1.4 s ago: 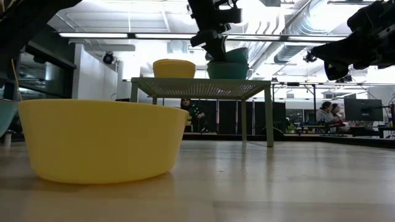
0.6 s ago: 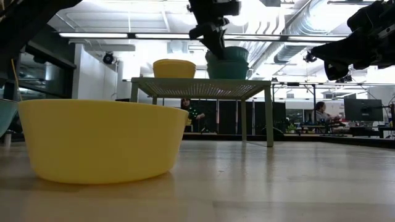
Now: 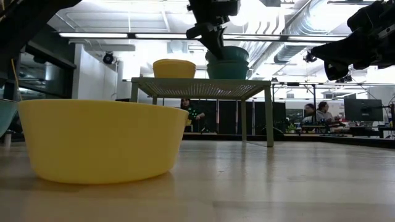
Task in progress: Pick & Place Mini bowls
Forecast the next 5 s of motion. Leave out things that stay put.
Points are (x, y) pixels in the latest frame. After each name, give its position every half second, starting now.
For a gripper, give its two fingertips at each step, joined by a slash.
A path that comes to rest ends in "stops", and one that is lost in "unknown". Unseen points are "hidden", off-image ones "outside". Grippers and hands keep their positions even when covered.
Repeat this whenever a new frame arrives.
robot's left gripper: (220, 55)/(218, 57) (223, 52)/(220, 55) (226, 49)/(223, 53) (230, 41)/(227, 45) (241, 29)/(243, 30) (226, 28)/(232, 29) (233, 31)/(236, 33) (218, 27)/(218, 30) (173, 10)/(167, 10) (74, 17)/(58, 13) outside

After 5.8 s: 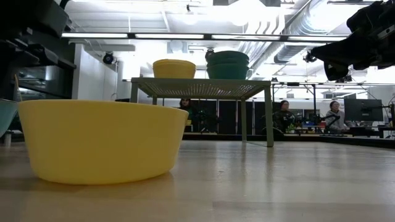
teal green mini bowl: (3, 118) (3, 118) (3, 118) (7, 92) (11, 67) (48, 24) (144, 5) (198, 3) (236, 3) (255, 4) (252, 7)
robot's left gripper: outside outside outside outside (12, 99)/(10, 99) (83, 35)/(82, 35) (165, 1)/(165, 1) outside outside outside outside
robot's right gripper: (312, 52)/(312, 52) (312, 52)/(312, 52) (312, 52)/(312, 52) (312, 52)/(312, 52) (312, 52)/(312, 52) (312, 52)/(312, 52) (312, 52)/(312, 52) (311, 53)/(311, 53) (312, 44)/(312, 44) (320, 4)/(320, 4) outside

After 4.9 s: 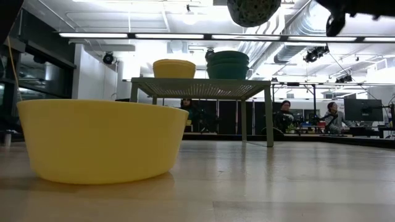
teal green mini bowl: (254, 6) (245, 11) (247, 8) hidden hidden hidden hidden hidden hidden hidden hidden

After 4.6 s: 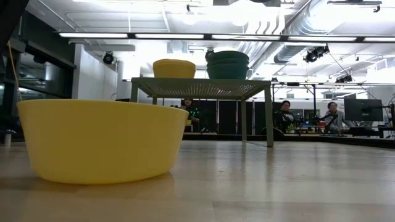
teal green mini bowl: hidden hidden hidden hidden hidden hidden (248, 0) (243, 10) (236, 26) (230, 39) (228, 46)
robot's right gripper: outside outside outside outside outside outside outside (250, 10)/(250, 10) (244, 31)/(244, 31) (238, 45)/(238, 45) (241, 52)/(241, 52)

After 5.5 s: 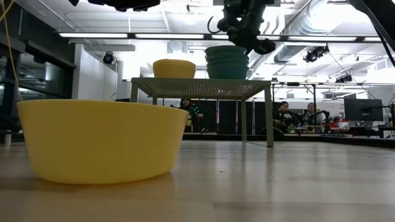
robot's left gripper: (159, 0)/outside outside outside outside (157, 7)/(153, 4) (157, 4)/outside (164, 8)/(162, 2) (156, 29)/(154, 22) (142, 35)/(141, 25) (125, 48)/(123, 36) (114, 62)/(111, 50)
robot's right gripper: (239, 62)/(239, 62) (244, 63)/(244, 63) (240, 61)/(245, 64) (245, 38)/(251, 43) outside/(260, 4) outside outside outside outside outside outside/(329, 1)

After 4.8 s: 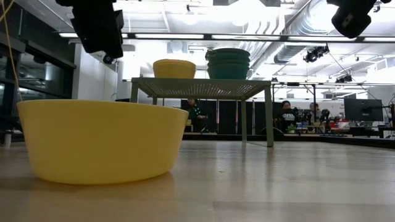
yellow mini bowl: (102, 141) (102, 141) (102, 141) (102, 141) (96, 140) stops
robot's left gripper: (118, 55)/(115, 43) (108, 66)/(108, 57) (116, 51)/(117, 41) (104, 87)/(105, 79) (91, 127)/(91, 124) (95, 127)/(98, 123) (104, 94)/(106, 92) (140, 93)/(140, 88) (115, 104)/(103, 96) (88, 123)/(76, 119) (80, 136)/(78, 135)
robot's right gripper: outside outside/(329, 4) outside/(329, 8) outside/(333, 10) outside/(334, 10) outside/(336, 9) outside/(336, 9) outside/(337, 10) outside/(338, 11) (356, 2)/(344, 19) (354, 3)/(343, 20)

